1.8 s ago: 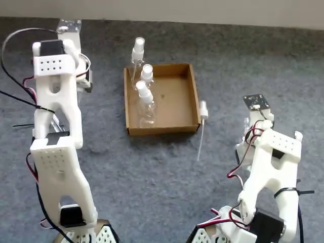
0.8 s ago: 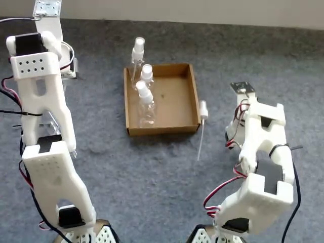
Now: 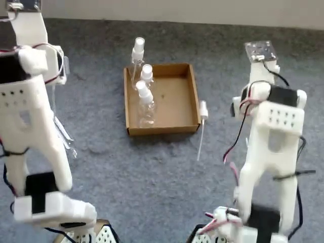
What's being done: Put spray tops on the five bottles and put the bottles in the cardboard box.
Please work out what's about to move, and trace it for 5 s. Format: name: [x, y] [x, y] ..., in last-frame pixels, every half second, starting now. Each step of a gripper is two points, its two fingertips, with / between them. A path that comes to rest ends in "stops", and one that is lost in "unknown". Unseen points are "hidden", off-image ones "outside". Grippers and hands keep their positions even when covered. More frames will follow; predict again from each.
white spray top: [53, 81] [90, 72] [127, 64] [165, 49] [186, 61] [189, 64] [189, 56] [198, 59] [195, 81] [192, 96] [191, 102]
clear plastic bottle: [254, 132] [216, 137] [178, 142] [168, 143] [167, 143] [171, 141] [176, 138] [176, 138] [185, 133] [191, 129] [191, 127]
left gripper: [48, 70]/[61, 68] [85, 61]/[103, 63] [122, 51]/[145, 58] [160, 36]/[184, 44] [182, 47]/[204, 56] [185, 49]/[207, 58] [185, 41]/[208, 49] [195, 46]/[216, 53] [191, 69]/[210, 78] [184, 87]/[202, 97] [176, 83]/[196, 94]
right gripper: [235, 107]/[258, 107] [199, 123]/[223, 118] [164, 139]/[188, 128] [153, 141]/[178, 129] [151, 141]/[175, 128] [156, 138]/[180, 126] [160, 134]/[184, 124] [159, 135]/[183, 125] [169, 129]/[194, 119] [175, 124]/[200, 113] [175, 121]/[200, 111]

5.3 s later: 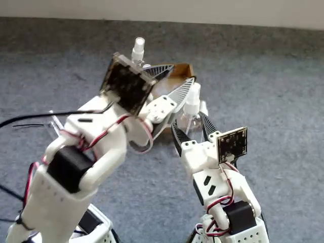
white spray top: [191, 105] [189, 107] [185, 109] [183, 106] [184, 112] [188, 92] [192, 48] [184, 44] [185, 44] [183, 46] [182, 48]
clear plastic bottle: [190, 128] [189, 129] [188, 130] [188, 130] [187, 130] [187, 112] [187, 69] [179, 62] [180, 62] [179, 64] [179, 66]
left gripper: [174, 66]/[194, 78] [179, 72]/[199, 83] [175, 81]/[192, 90] [166, 74]/[182, 83] [169, 87]/[183, 96] [124, 93]/[140, 100] [81, 124]/[97, 127] [74, 139]/[88, 142] stops
right gripper: [174, 121]/[199, 112] [173, 122]/[198, 112] [172, 124]/[196, 112] [173, 123]/[196, 112] [172, 124]/[195, 114] [173, 105]/[198, 99] [173, 61]/[201, 60] [168, 53]/[192, 54] [169, 52]/[192, 54] [169, 54]/[191, 54] [169, 56]/[190, 56]

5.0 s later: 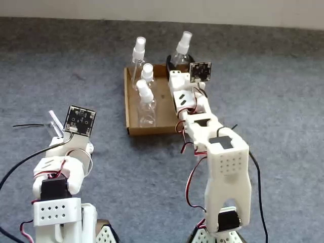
white spray top: [182, 48] [186, 49] [190, 50] hidden hidden [182, 52] stops
left gripper: [75, 141]/[89, 144] [75, 141]/[89, 144] [75, 141]/[89, 144] [75, 141]/[89, 144] [75, 141]/[89, 144] [60, 138]/[75, 140] outside outside outside outside outside
right gripper: [169, 56]/[190, 56] [171, 55]/[195, 55] [173, 54]/[199, 55] [175, 54]/[201, 54] [177, 54]/[203, 54] [184, 64]/[212, 63] [107, 103]/[127, 89] [60, 141]/[76, 122] [52, 147]/[66, 130] [51, 144]/[64, 128] [50, 138]/[62, 124]

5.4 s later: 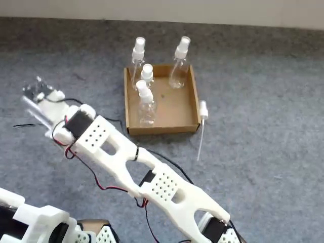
clear plastic bottle: [44, 117] [141, 108] [238, 99] [239, 129] [244, 130] [242, 135] stops
right gripper: [50, 133]/[61, 120] [146, 125]/[159, 116] [242, 117]/[257, 112] [237, 144]/[253, 139] [236, 144]/[258, 141] [207, 109]/[229, 108] [204, 110]/[224, 108] [204, 110]/[222, 108] [200, 106]/[219, 104] [200, 106]/[218, 105] [205, 107]/[223, 107]

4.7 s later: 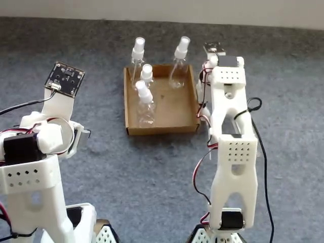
right gripper: [201, 108]/[219, 108] [208, 106]/[226, 106] [205, 108]/[224, 108] [202, 110]/[221, 110] [200, 111]/[219, 111] [199, 113]/[217, 113] [198, 114]/[215, 114] [198, 115]/[216, 114] [198, 115]/[217, 115] [208, 105]/[227, 106] [196, 111]/[215, 110]

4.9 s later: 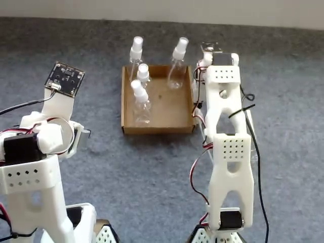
white spray top: [201, 127] [201, 129] [202, 133] [203, 136] [203, 136] [201, 139] [180, 142] [158, 146] [141, 154] [129, 161] [129, 161]
left gripper: [64, 124]/[90, 131] [64, 124]/[90, 131] [64, 124]/[90, 131] [64, 124]/[90, 131] [64, 124]/[90, 131] [64, 124]/[90, 131] [53, 128]/[78, 134] [41, 132]/[66, 136] [39, 139]/[64, 144] [47, 145]/[72, 150] [84, 143]/[109, 145]
right gripper: [197, 110]/[216, 109] [194, 114]/[212, 113] [197, 118]/[215, 117] [200, 120]/[218, 119] [198, 119]/[215, 118] [196, 127]/[209, 127] [172, 132]/[183, 129] [147, 137]/[158, 131] [128, 146]/[138, 139] [128, 150]/[140, 143] [199, 131]/[220, 129]

